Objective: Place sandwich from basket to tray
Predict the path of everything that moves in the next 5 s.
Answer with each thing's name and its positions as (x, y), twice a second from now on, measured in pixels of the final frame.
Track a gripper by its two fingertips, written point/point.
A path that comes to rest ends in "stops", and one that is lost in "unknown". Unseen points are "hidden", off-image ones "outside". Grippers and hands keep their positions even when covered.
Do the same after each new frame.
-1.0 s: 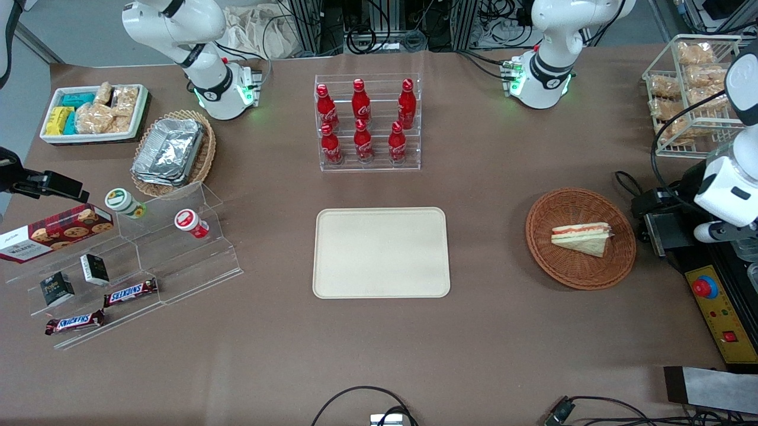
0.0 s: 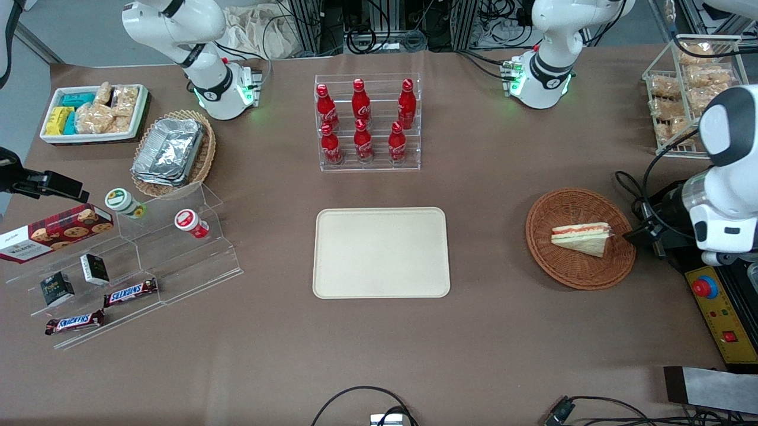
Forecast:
wrapped triangular sandwich: (583, 238) (583, 238) (583, 238) (581, 235) (589, 235) (574, 237) (536, 241) (502, 245) (469, 248) (436, 252) (424, 253)
gripper: (627, 238)/(653, 212) (610, 247)/(625, 218) (596, 241)/(609, 214) (590, 242)/(601, 219) (596, 241)/(600, 233) (632, 235)/(637, 228) (576, 240)/(584, 236) (460, 260)/(468, 259) (430, 258)/(437, 259) (417, 254)/(433, 256) (426, 250)/(460, 251)

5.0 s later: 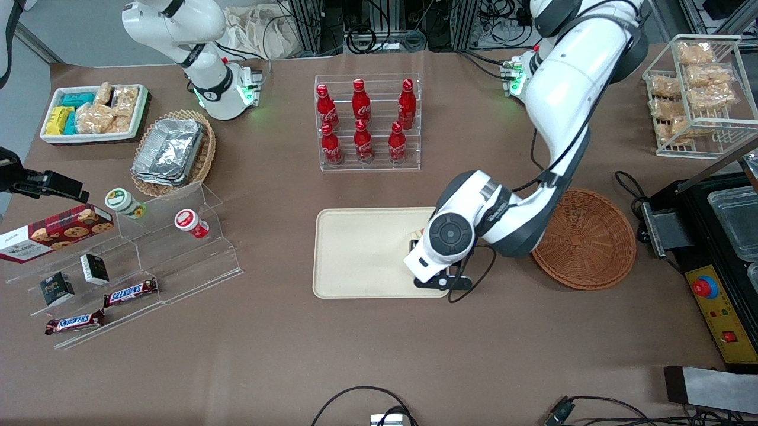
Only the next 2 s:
gripper: (425, 250)/(459, 251) (466, 240)/(502, 237) (524, 199)/(564, 195) (598, 175)/(640, 173) (635, 181)/(681, 178)

